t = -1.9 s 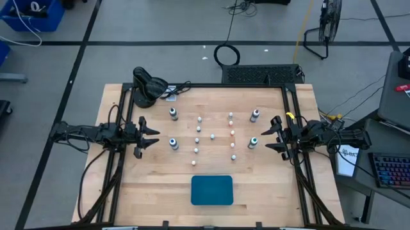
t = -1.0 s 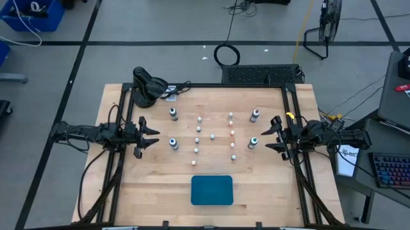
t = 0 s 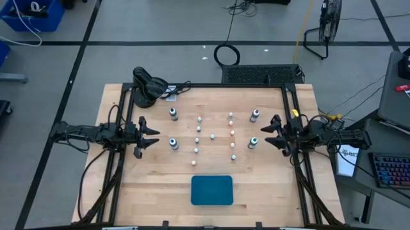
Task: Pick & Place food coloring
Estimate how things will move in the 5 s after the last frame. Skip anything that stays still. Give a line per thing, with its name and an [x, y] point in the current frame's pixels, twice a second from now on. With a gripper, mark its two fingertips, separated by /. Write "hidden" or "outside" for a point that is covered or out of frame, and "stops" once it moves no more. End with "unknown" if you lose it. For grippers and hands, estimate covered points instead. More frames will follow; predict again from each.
robot's right gripper: [261, 140]/[258, 132] [266, 136]/[263, 128] [236, 151]/[235, 141] [230, 160]/[229, 151] [234, 159]/[233, 150] [233, 162]/[232, 153] [231, 164]/[230, 156] [233, 164]/[231, 155] [233, 160]/[233, 155] [235, 156]/[235, 154] [223, 169]/[223, 166]

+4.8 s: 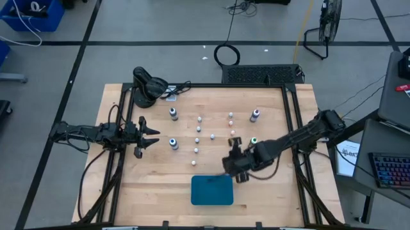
robot's right gripper: [228, 161]/[228, 158] [223, 178]/[222, 175] [223, 184]/[222, 182] [221, 185]/[220, 183] [207, 188]/[206, 186] [205, 186]/[205, 184] [205, 193]/[204, 190] [209, 196]/[209, 193] [215, 193]/[215, 190] [223, 190]/[223, 187] [224, 190]/[224, 187]

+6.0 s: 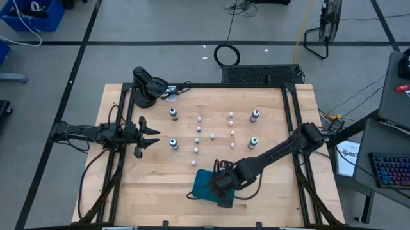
robot's right gripper: [218, 193]/[218, 184] [227, 157]/[229, 148] [234, 143]/[237, 136] [231, 147]/[234, 140] [229, 148]/[232, 142] [230, 147]/[231, 143] [227, 149]/[228, 147] [212, 163]/[212, 161] [205, 185]/[205, 182] [208, 190]/[208, 187] [207, 195]/[207, 189]

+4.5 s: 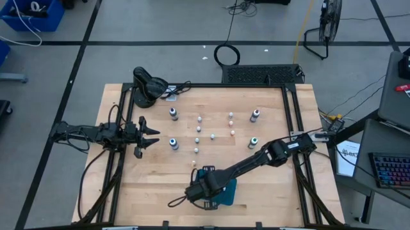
robot's right gripper: [208, 190]/[208, 187] [207, 195]/[207, 189] [206, 193]/[206, 187] [217, 170]/[217, 164] [228, 140]/[231, 132] [234, 135]/[238, 128] [231, 137]/[235, 129] [231, 138]/[235, 131] [229, 138]/[233, 131] [229, 138]/[232, 131] [230, 136]/[231, 134]

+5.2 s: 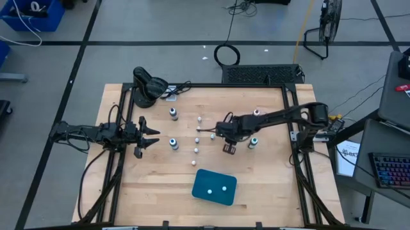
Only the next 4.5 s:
small yellow food coloring bottle: [209, 192] [209, 192] [209, 192] [210, 191] [211, 190] [211, 190] hidden hidden [211, 180] [212, 179]
robot's right gripper: [228, 139]/[228, 137] [215, 169]/[215, 166] [226, 189]/[226, 186] [227, 186]/[227, 183] [230, 186]/[230, 184] [228, 187]/[228, 184] [227, 191]/[227, 186] [226, 193]/[227, 186] [223, 192]/[225, 185] [221, 187]/[222, 180]

